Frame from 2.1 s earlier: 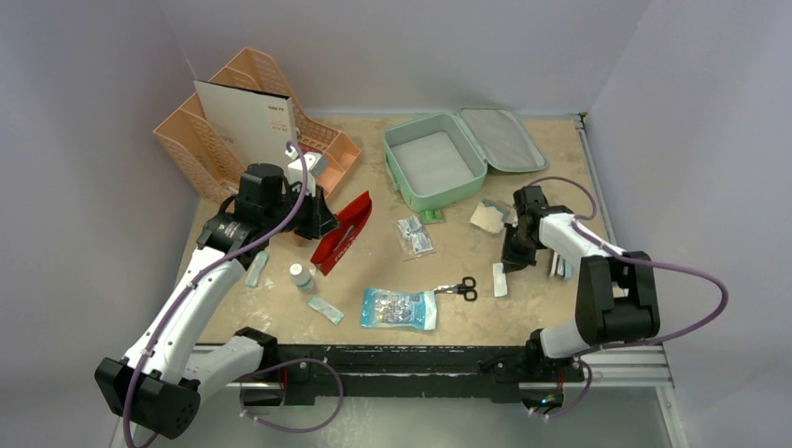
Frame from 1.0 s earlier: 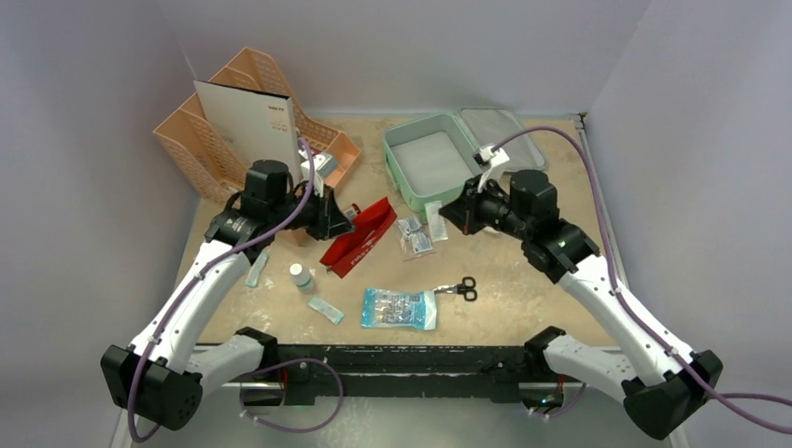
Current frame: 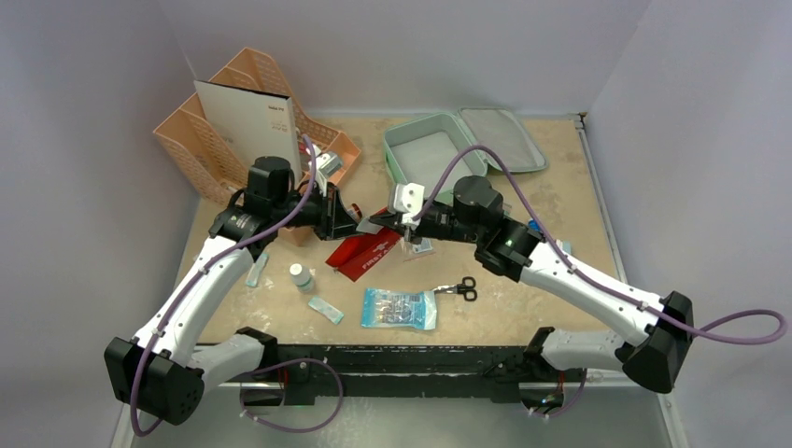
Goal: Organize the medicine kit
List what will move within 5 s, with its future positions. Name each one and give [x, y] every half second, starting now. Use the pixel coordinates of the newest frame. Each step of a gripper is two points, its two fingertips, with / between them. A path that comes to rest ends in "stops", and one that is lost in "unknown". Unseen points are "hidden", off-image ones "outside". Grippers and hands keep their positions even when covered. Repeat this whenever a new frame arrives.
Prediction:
red first-aid pouch: [365, 244] [366, 242] [365, 241] [363, 239] [348, 227] [308, 198] [269, 181] [256, 184] [258, 189] [269, 195] [294, 207]
light blue bandage packet: [325, 309] [325, 309] [325, 309] [325, 309] [325, 309] [325, 309] [325, 309] hidden hidden hidden [346, 262]
robot's left gripper: [365, 229]/[366, 229] [366, 230]/[366, 230] [365, 229]/[366, 230] [364, 228]/[364, 229] [349, 221]/[350, 222] [302, 189]/[303, 189] [251, 170]/[253, 170] [247, 181]/[248, 181] [246, 185]/[247, 185] [255, 190]/[256, 190] [283, 201]/[284, 201]
robot's right gripper: [369, 218]/[369, 218] [371, 236]/[371, 236] [371, 240]/[371, 240] [367, 242]/[366, 236] [359, 240]/[362, 224] [350, 254]/[357, 246] [330, 296]/[336, 289] [323, 314]/[329, 307] [322, 316]/[327, 309] [332, 310]/[332, 310] [344, 280]/[344, 280]

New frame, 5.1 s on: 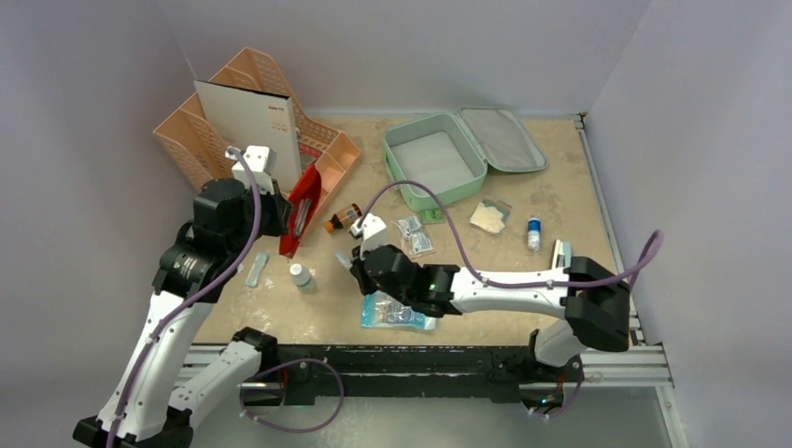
red first-aid pouch: [301, 210] [323, 216] [336, 213] [337, 215] [337, 216] [337, 216] [330, 217] [326, 223] [338, 233] [376, 253] [386, 267]
light blue bandage packet: [346, 262] [343, 240] [340, 215] [338, 203] hidden hidden hidden hidden hidden hidden hidden
robot's left gripper: [292, 203]/[293, 204] [316, 208]/[317, 208] [328, 205]/[329, 205] [332, 210]/[333, 210] [333, 211]/[334, 211] [333, 208]/[334, 208] [325, 205]/[326, 205] [321, 217]/[322, 217] [336, 219]/[337, 220] [370, 241]/[370, 242] [376, 262]/[376, 263]
robot's right gripper: [351, 269]/[351, 269] [347, 246]/[347, 246] [341, 219]/[341, 219] [342, 201]/[342, 201] [344, 203]/[344, 203] [341, 212]/[347, 213] [390, 215]/[398, 214] [419, 250]/[430, 247] [403, 257]/[415, 251] [415, 254]/[431, 229] [427, 271]/[440, 245]

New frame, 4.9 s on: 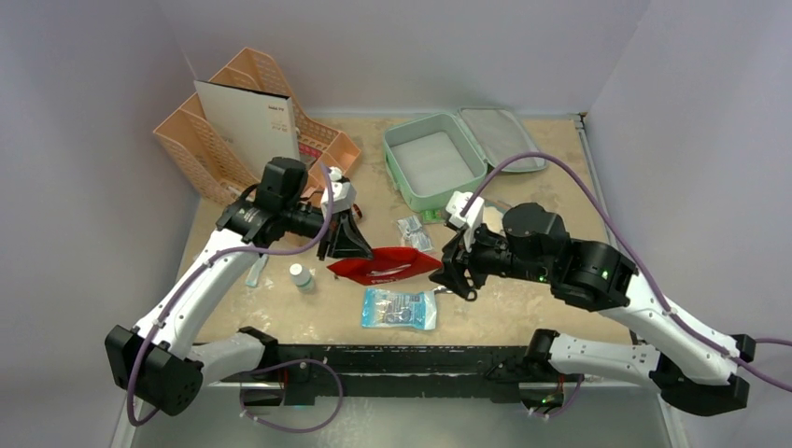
red first-aid pouch: [385, 265] [385, 270] [384, 275] [391, 265] [403, 246] [409, 233] [411, 231] [413, 234] [415, 235] stops
robot's left gripper: [375, 254]/[375, 255] [378, 265]/[377, 266] [379, 263]/[379, 264] [379, 260]/[379, 262] [361, 217]/[372, 243] [274, 193]/[301, 191] [233, 237]/[252, 226] [246, 254]/[263, 243] [249, 260]/[266, 250] [254, 270]/[268, 260] [262, 270]/[271, 263]
robot's right gripper: [429, 274]/[441, 249] [409, 282]/[418, 256] [390, 274]/[394, 265] [393, 265]/[393, 265] [415, 248]/[415, 248] [426, 235]/[426, 235] [433, 236]/[433, 236] [436, 240]/[436, 240] [441, 242]/[441, 242] stops

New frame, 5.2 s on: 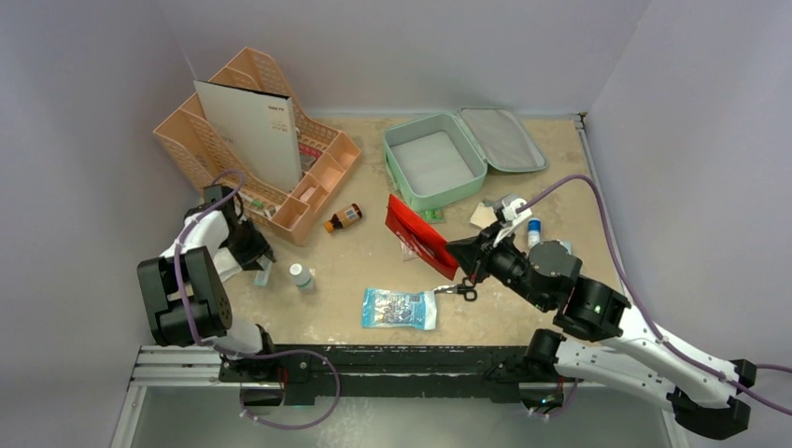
red first-aid pouch: [421, 236] [422, 239] [423, 238] [423, 238] [420, 240] [405, 239] [399, 215] [394, 206] [389, 205] [395, 208] [401, 210]
light blue bandage packet: [264, 270] [263, 269] [263, 268] [262, 266] [258, 243] [280, 192] [327, 180] [368, 187] [386, 190] [389, 199] hidden
robot's left gripper: [264, 266]/[273, 259] [260, 271]/[271, 264] [265, 269]/[269, 266] [263, 265]/[264, 265] [257, 241]/[258, 241] [279, 193]/[280, 192] [326, 180]/[326, 179] [362, 187]/[362, 186] [386, 191]/[386, 190] [383, 202]/[385, 198] [369, 206]/[378, 200]
robot's right gripper: [445, 243]/[445, 243] [446, 245]/[446, 245] [447, 244]/[447, 244] [447, 244]/[447, 244] [442, 246]/[442, 246] [427, 243]/[427, 243] [416, 221]/[416, 221] [408, 212]/[408, 212] [403, 211]/[403, 211] [404, 211]/[404, 211] [411, 215]/[411, 215]

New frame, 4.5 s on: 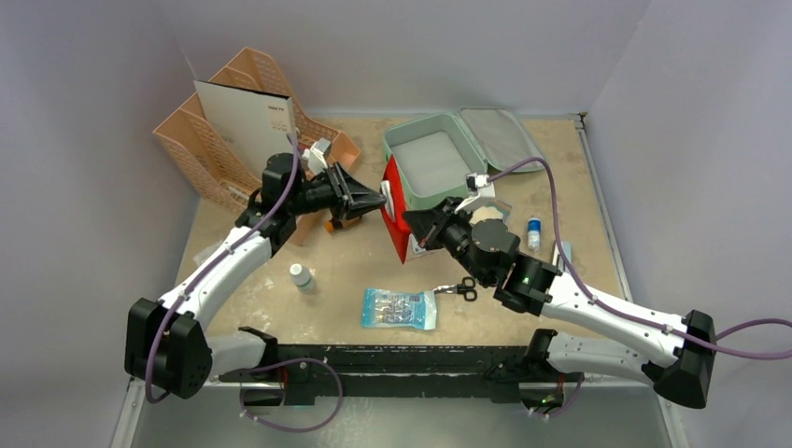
red first-aid pouch: [395, 208] [401, 210] [405, 233] [416, 255] [416, 263] [419, 274] [412, 289] [404, 296] [401, 286] stops
robot's left gripper: [383, 202]/[385, 198] [369, 206]/[378, 200] [352, 201]/[368, 204] [351, 216]/[366, 221] [365, 221]/[375, 229] [373, 244]/[376, 254] [374, 247]/[373, 262] [364, 259]/[359, 284] [358, 266]/[355, 284] stops
robot's right gripper: [404, 211]/[404, 211] [411, 215]/[411, 215] [420, 243]/[420, 243] [439, 258]/[439, 258] [439, 264]/[439, 264] [444, 271]/[444, 271] [432, 277]/[432, 277] [424, 283]/[424, 283] [421, 273]/[421, 273] stops

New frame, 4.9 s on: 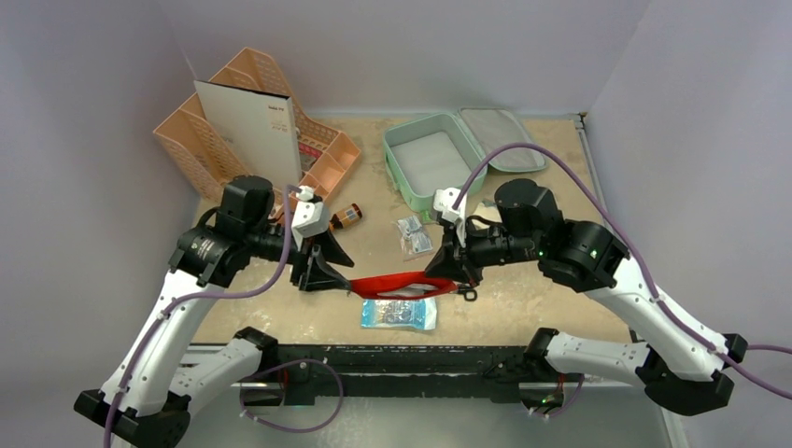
red first-aid pouch: [403, 286] [401, 282] [394, 266] [382, 235] [376, 217] [373, 211] [372, 212] [371, 213] [368, 219] [365, 224] [366, 227]
robot's left gripper: [355, 266]/[353, 284] [353, 272]/[352, 283] [354, 266]/[354, 268] [359, 230]/[359, 231] [356, 208]/[357, 208] [356, 206]/[357, 206] [354, 208]/[355, 208] [355, 207]/[355, 207] [354, 213]/[355, 214] [355, 225]/[355, 226] [359, 229]/[360, 230]
robot's right gripper: [425, 270]/[425, 270] [422, 268]/[422, 268] [421, 258]/[423, 252] [411, 233]/[422, 223] [357, 245]/[364, 236] [347, 235]/[354, 227] [354, 230]/[364, 221] [350, 230]/[355, 226] [354, 232]/[354, 232] [370, 233]/[370, 233] [372, 232]/[372, 232]

